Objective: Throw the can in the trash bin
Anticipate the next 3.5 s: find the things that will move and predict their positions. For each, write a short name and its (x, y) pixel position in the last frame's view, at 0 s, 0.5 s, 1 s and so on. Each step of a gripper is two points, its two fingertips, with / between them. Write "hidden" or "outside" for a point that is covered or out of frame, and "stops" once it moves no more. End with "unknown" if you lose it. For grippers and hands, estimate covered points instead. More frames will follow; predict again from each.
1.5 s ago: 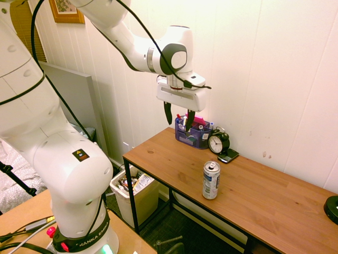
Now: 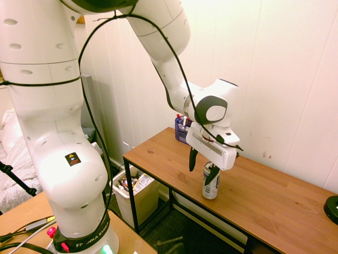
silver and blue drink can: (211, 180) (211, 179) (211, 178) (207, 169) (189, 138) (162, 129) (136, 120) (122, 115)
gripper: (207, 185)/(193, 172) (216, 188)/(202, 175) (214, 188)/(201, 176) (212, 182)/(205, 175) (187, 136)/(180, 131) (122, 96)/(116, 94) (121, 115)/(116, 113) (126, 112)/(121, 109)

